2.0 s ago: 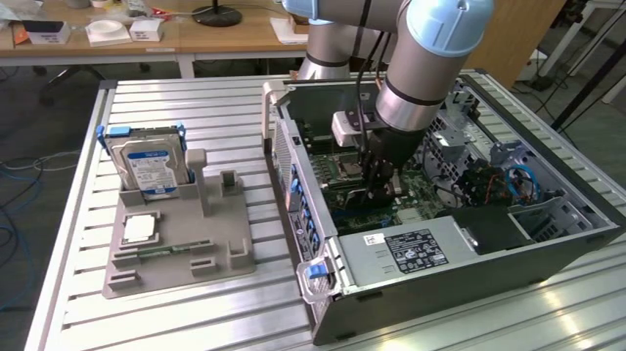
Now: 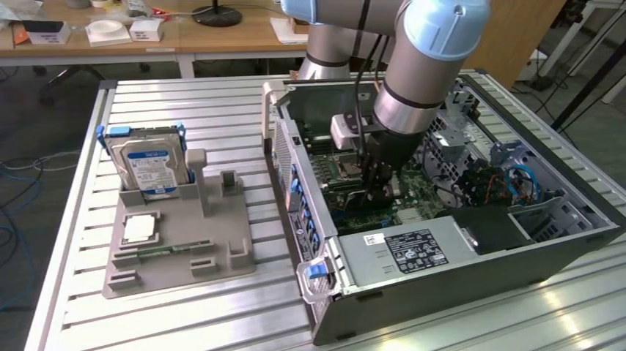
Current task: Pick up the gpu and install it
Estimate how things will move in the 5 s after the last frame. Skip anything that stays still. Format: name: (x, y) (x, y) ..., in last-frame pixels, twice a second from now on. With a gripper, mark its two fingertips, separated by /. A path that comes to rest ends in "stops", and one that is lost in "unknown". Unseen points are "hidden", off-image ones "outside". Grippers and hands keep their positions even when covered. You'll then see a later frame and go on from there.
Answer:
gripper: (362, 196)/(365, 203) (362, 196)/(365, 203) (361, 191)/(367, 205) (360, 184)/(370, 207) (362, 176)/(373, 201) (364, 172)/(374, 198) (364, 172)/(374, 196) (366, 178)/(371, 191) (368, 183)/(369, 186) stops

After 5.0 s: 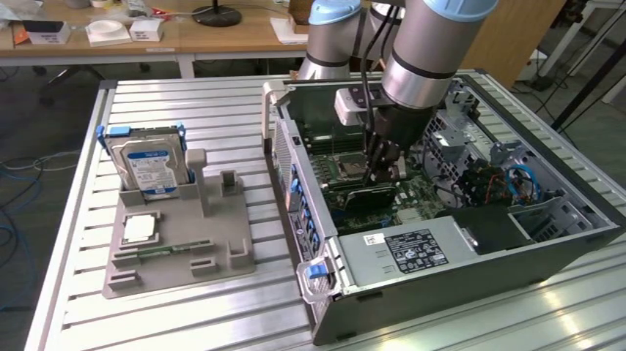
gripper: (368, 184)/(369, 185) (368, 184)/(369, 185) (368, 186)/(368, 186) (367, 189)/(367, 189) (366, 192)/(366, 192) (365, 193)/(365, 193) (366, 192)/(366, 192) (362, 185)/(363, 186) (350, 186)/(350, 186) (337, 186)/(337, 186) (333, 183)/(334, 184)

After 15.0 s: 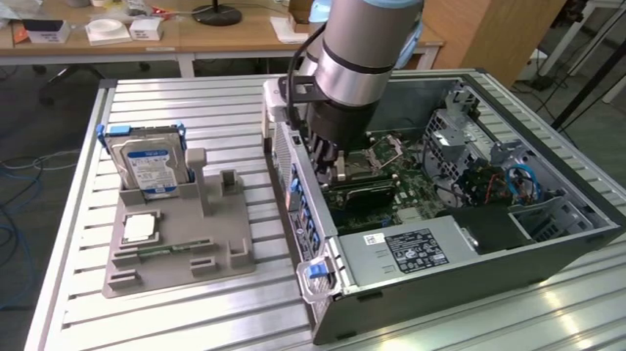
gripper: (316, 184)/(316, 185) (318, 182)/(318, 183) (326, 179)/(326, 180) (328, 179)/(328, 180) (339, 180)/(339, 180) (352, 178)/(352, 179) (363, 179)/(363, 179) (372, 182)/(372, 183) (378, 185)/(378, 186) (377, 187)/(377, 187) (376, 190)/(376, 191)

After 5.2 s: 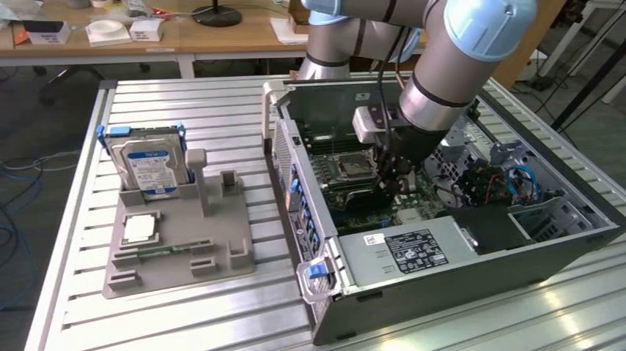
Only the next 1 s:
gripper: (376, 191)/(376, 191) (378, 184)/(378, 185) (382, 175)/(382, 176)

